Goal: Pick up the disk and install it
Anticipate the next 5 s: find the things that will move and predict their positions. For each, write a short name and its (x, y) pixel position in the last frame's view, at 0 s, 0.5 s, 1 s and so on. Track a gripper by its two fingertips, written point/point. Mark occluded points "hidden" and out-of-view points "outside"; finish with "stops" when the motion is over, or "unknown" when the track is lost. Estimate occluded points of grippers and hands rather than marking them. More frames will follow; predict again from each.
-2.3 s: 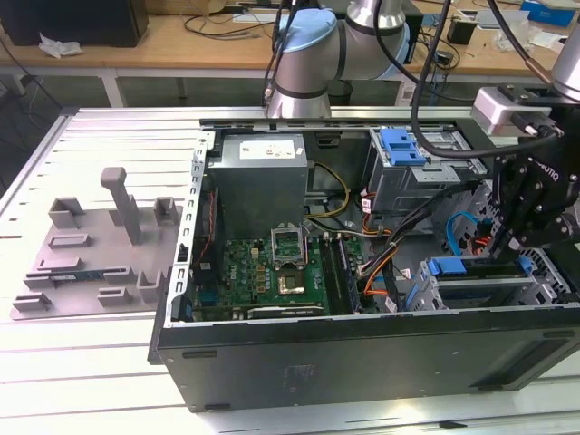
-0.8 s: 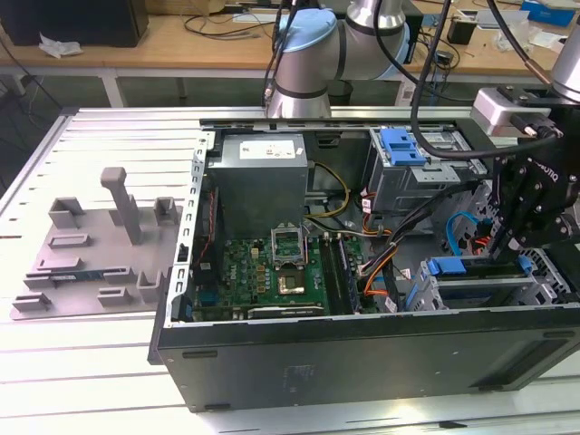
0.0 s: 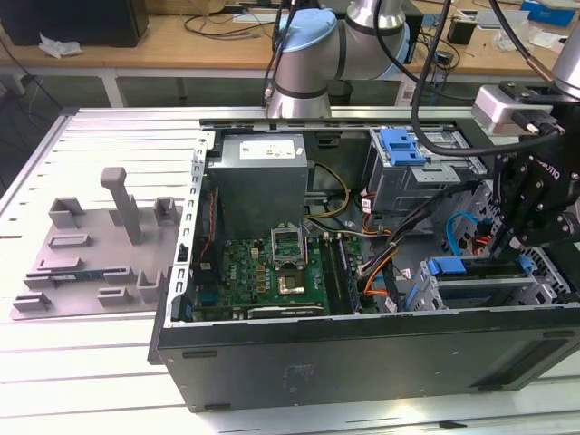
gripper: (502, 250)/(505, 254) (503, 249)/(506, 254) (502, 248)/(505, 252) (501, 248)/(504, 253) (501, 249)/(504, 253) (500, 250)/(503, 254) (499, 251)/(502, 255) (497, 254)/(500, 258) (496, 247)/(505, 260) (501, 239)/(511, 253) (505, 229)/(514, 243)

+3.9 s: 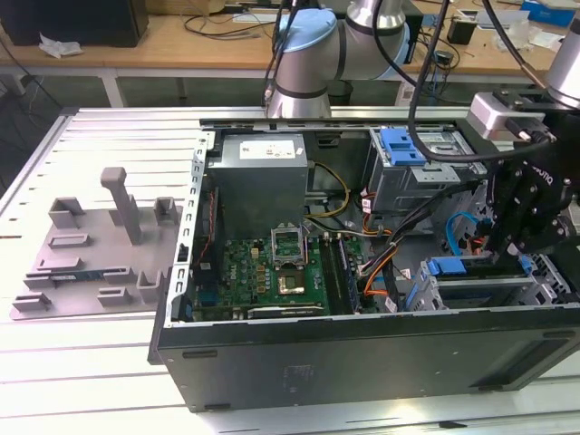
gripper: (496, 251)/(502, 259) (501, 240)/(510, 254) (505, 232)/(514, 246) (503, 222)/(513, 235) (502, 218)/(511, 231) (502, 218)/(511, 230) (502, 218)/(511, 231) (502, 218)/(511, 231) (504, 220)/(514, 232) (501, 215)/(511, 226) (499, 215)/(509, 227)

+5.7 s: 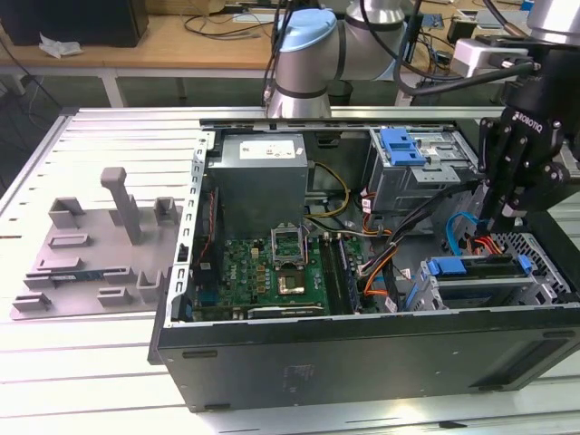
gripper: (490, 217)/(499, 228) (484, 218)/(494, 229) (482, 214)/(490, 226) (481, 214)/(490, 226) (484, 218)/(493, 229) (484, 218)/(493, 230) (486, 223)/(489, 227) stops

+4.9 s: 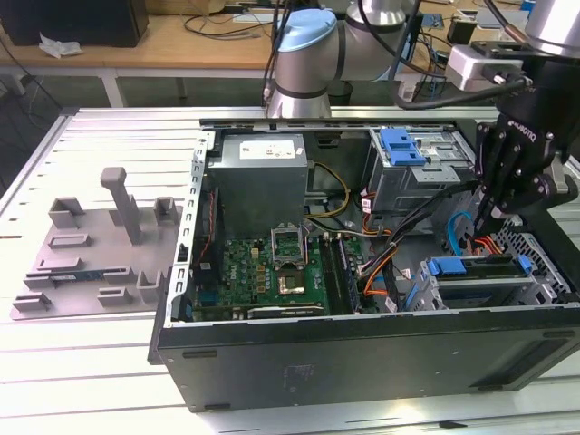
gripper: (485, 223)/(488, 227) (487, 224)/(489, 228) (491, 228)/(493, 232) (494, 235)/(496, 239) (495, 238)/(497, 242) (495, 238)/(497, 242) (494, 239)/(497, 243) (493, 241)/(495, 246) stops

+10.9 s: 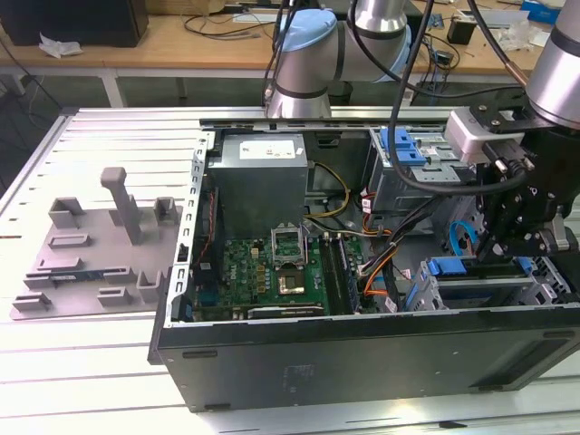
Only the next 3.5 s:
gripper: (487, 252)/(490, 257) (486, 253)/(489, 258) (487, 254)/(489, 258) (486, 250)/(492, 260) (492, 236)/(498, 246) (491, 229)/(494, 234) (489, 230)/(490, 231) (490, 230)/(490, 231)

